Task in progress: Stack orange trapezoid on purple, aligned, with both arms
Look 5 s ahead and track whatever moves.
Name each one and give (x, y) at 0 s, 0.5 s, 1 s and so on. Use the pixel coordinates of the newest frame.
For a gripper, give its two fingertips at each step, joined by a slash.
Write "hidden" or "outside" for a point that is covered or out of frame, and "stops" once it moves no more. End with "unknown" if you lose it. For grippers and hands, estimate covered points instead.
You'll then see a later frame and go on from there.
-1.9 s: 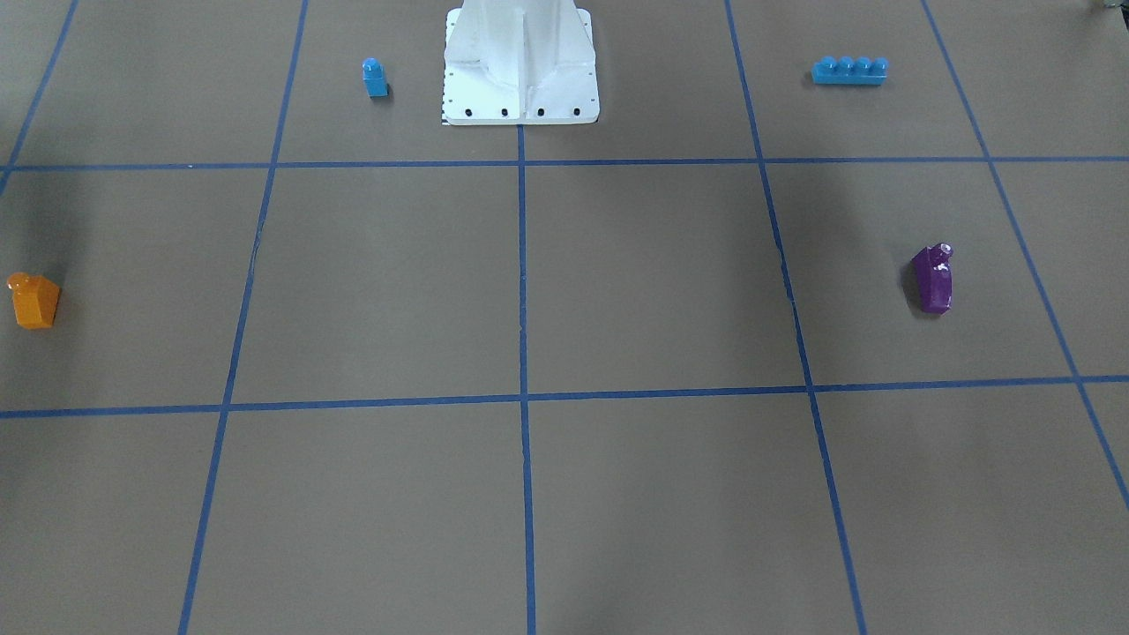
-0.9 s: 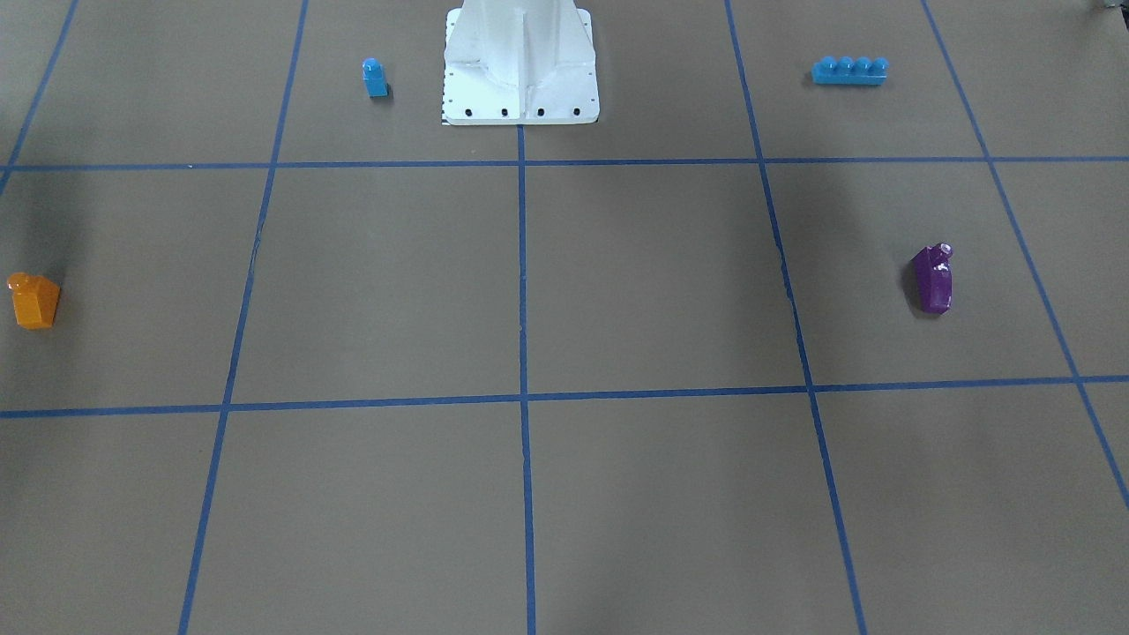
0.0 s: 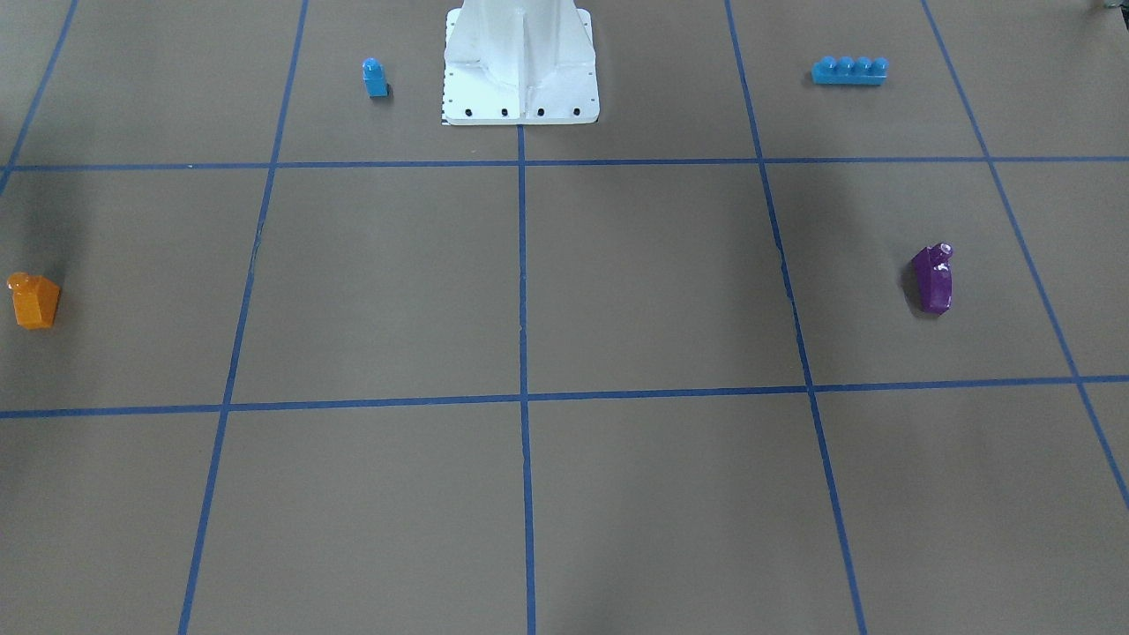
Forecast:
purple trapezoid block: (931, 279) (931, 279) (931, 279) (931, 279) (931, 279) (931, 279) (889, 282) (815, 288) (741, 294) (617, 293) (539, 292)
robot's left gripper: outside outside (1126, 257)/(1057, 249) (1034, 265)/(972, 259) (994, 273)/(935, 266) (967, 273)/(911, 266) (956, 273)/(913, 268) (926, 279)/(905, 278) (774, 286)/(752, 284) (607, 279)/(585, 276) (548, 280)/(526, 278)

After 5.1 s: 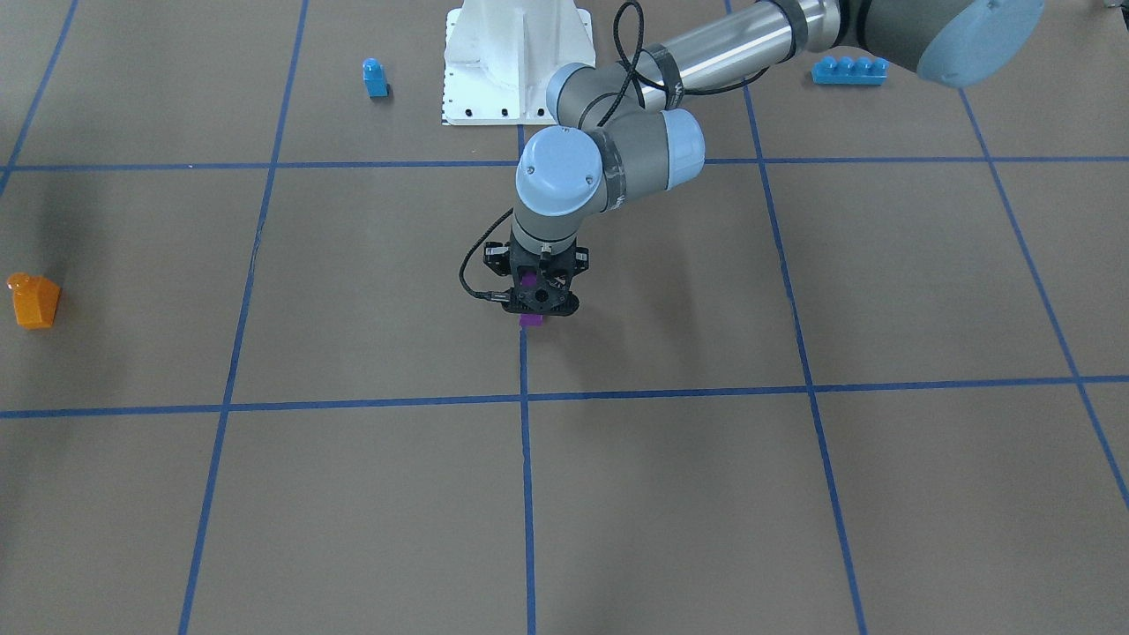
orange trapezoid block: (34, 300) (34, 300) (34, 300) (34, 300) (34, 300) (34, 300) (34, 300) (57, 309) (103, 327) (275, 297) (466, 260)
robot's left gripper: (543, 280)/(520, 278) (536, 275)/(514, 274) (544, 277)/(501, 276) (557, 290)/(492, 288) (564, 297)/(497, 295) (565, 297)/(499, 295) (564, 296)/(498, 294) (566, 287)/(498, 285) (614, 294)/(546, 291) (756, 301)/(690, 291) (824, 298)/(759, 286)
robot's right gripper: outside outside outside outside (28, 287)/outside (54, 285)/outside (65, 287)/(4, 296) (54, 293)/(29, 296) (112, 317)/(86, 321) (317, 299)/(293, 301) (483, 251)/(460, 254)

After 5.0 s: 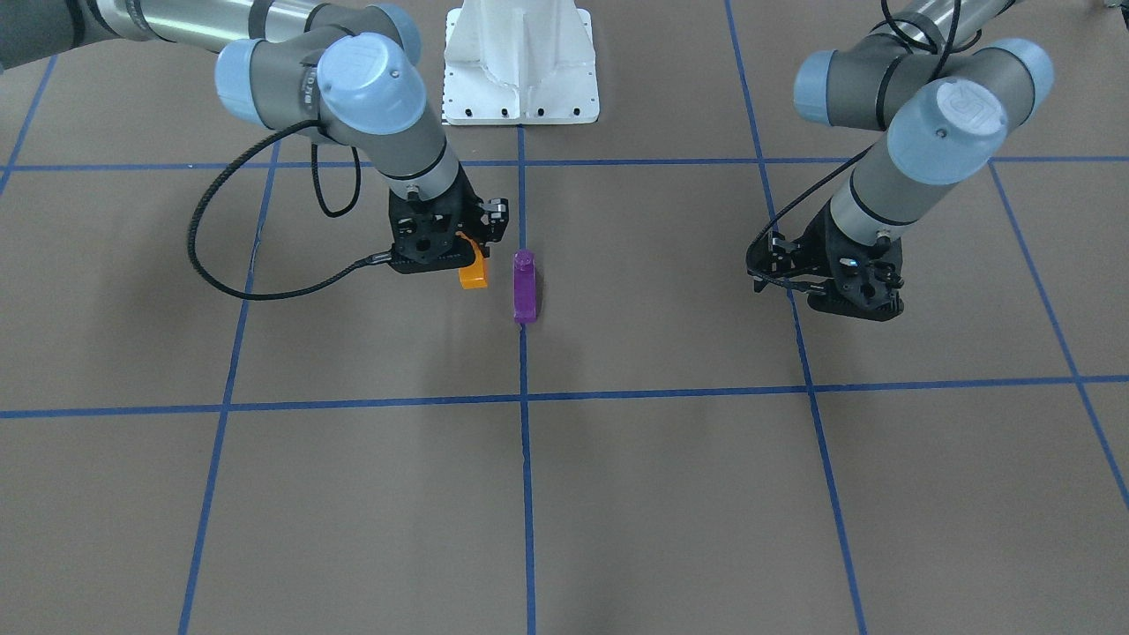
orange trapezoid block: (471, 259) (498, 256) (522, 252) (521, 255) stops
robot's left gripper: (825, 298)/(759, 286) (828, 296)/(762, 285) (827, 295)/(761, 284) (825, 293)/(760, 283) (823, 291)/(757, 281) (822, 291)/(757, 280) (821, 290)/(755, 280) (821, 290)/(755, 280) (820, 289)/(754, 279) (827, 284)/(761, 275) (915, 279)/(847, 268)
robot's right gripper: (485, 250)/(462, 253) (533, 239)/(510, 242) (536, 243)/(513, 246) (533, 247)/(511, 249) (534, 248)/(511, 250) (531, 250)/(509, 252) (531, 251)/(509, 253) (530, 252)/(508, 254) (537, 254)/(498, 258) (518, 246)/(452, 253) (297, 271)/(226, 274)

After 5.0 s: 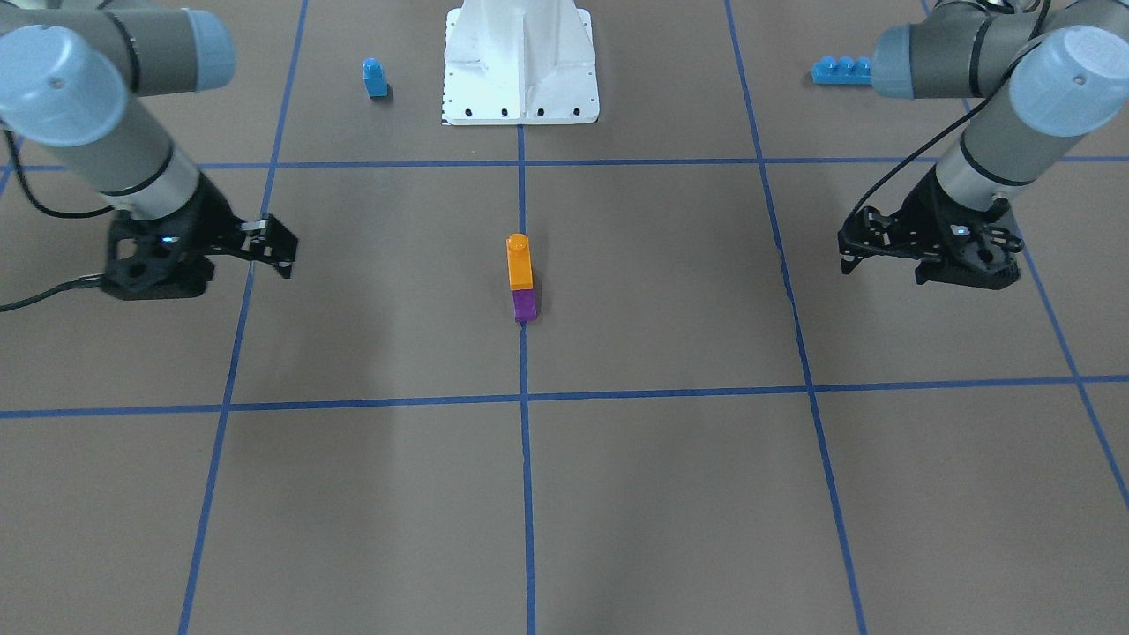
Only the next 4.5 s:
robot's left gripper: (919, 279)/(850, 268) (1079, 289)/(1008, 271) outside/(1104, 278) outside/(1124, 280) outside stops
robot's right gripper: (289, 272)/(218, 275) (27, 285)/outside outside outside outside outside outside outside outside outside

